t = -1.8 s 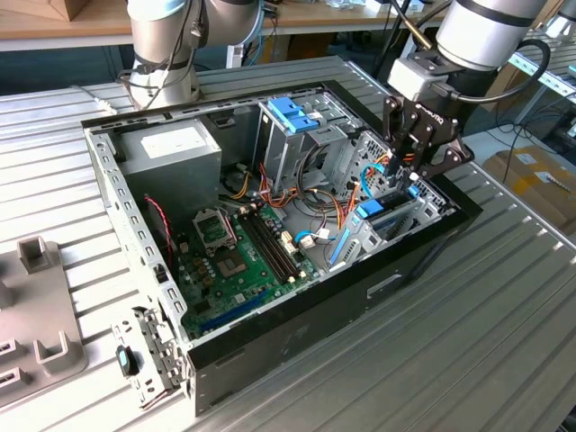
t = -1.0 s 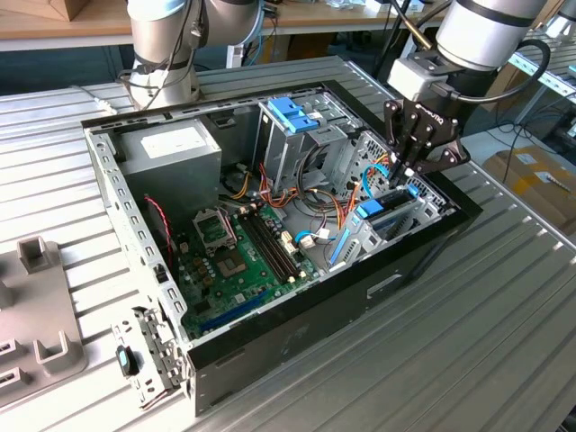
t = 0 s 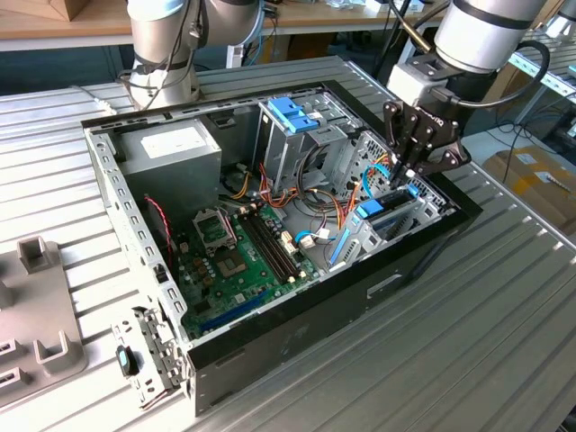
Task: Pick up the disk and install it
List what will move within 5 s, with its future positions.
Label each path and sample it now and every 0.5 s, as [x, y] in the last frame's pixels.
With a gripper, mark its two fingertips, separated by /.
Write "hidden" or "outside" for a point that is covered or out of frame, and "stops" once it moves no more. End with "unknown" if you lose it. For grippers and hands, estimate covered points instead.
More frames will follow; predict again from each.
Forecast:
gripper: [398, 178]/[401, 180] [396, 180]/[399, 183] [395, 183]/[398, 186] [395, 184]/[398, 186] [394, 185]/[398, 188] [394, 186]/[397, 189] [393, 187]/[396, 190] [392, 189]/[395, 192] stops

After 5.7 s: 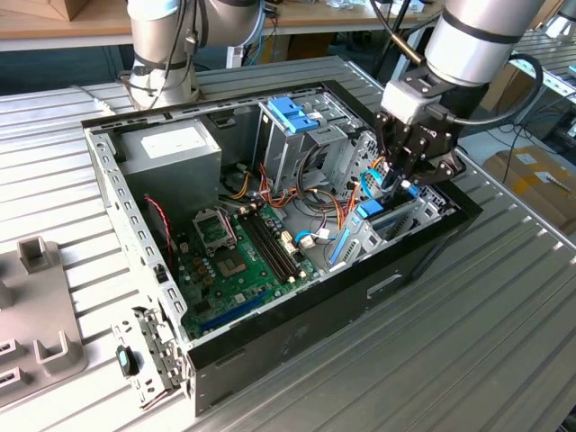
gripper: [392, 183]/[399, 189] [396, 176]/[403, 182] [398, 173]/[405, 179] [398, 173]/[405, 179] [397, 172]/[405, 178] stops

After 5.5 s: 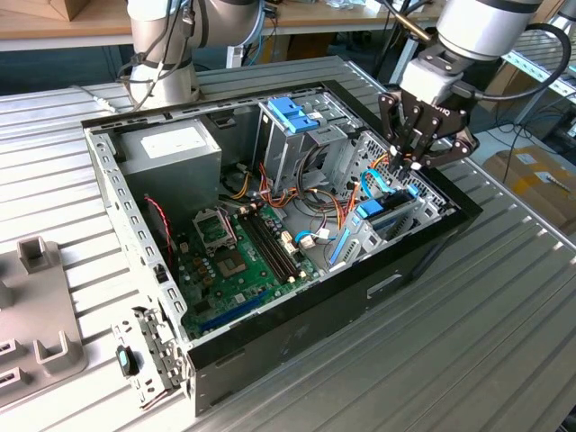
gripper: [398, 168]/[406, 174] [397, 167]/[405, 173] [399, 164]/[407, 170] [402, 163]/[410, 168] [401, 162]/[410, 167] [401, 162]/[410, 166] stops

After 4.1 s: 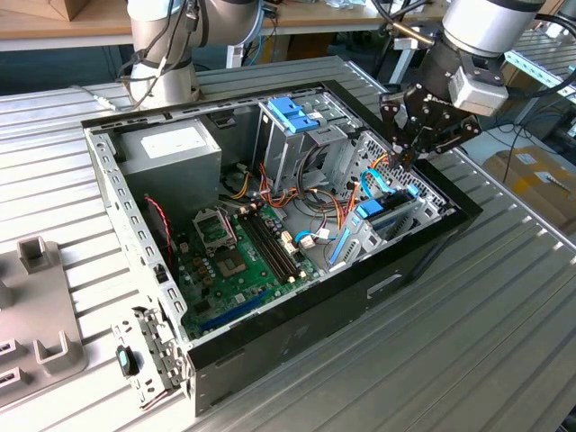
gripper: [398, 161]/[407, 163] [398, 161]/[407, 162] [402, 160]/[411, 161] [410, 157]/[419, 158] [414, 154]/[423, 156] [415, 150]/[423, 151] [417, 147]/[426, 148] [420, 146]/[429, 147] [419, 149]/[428, 150] stops

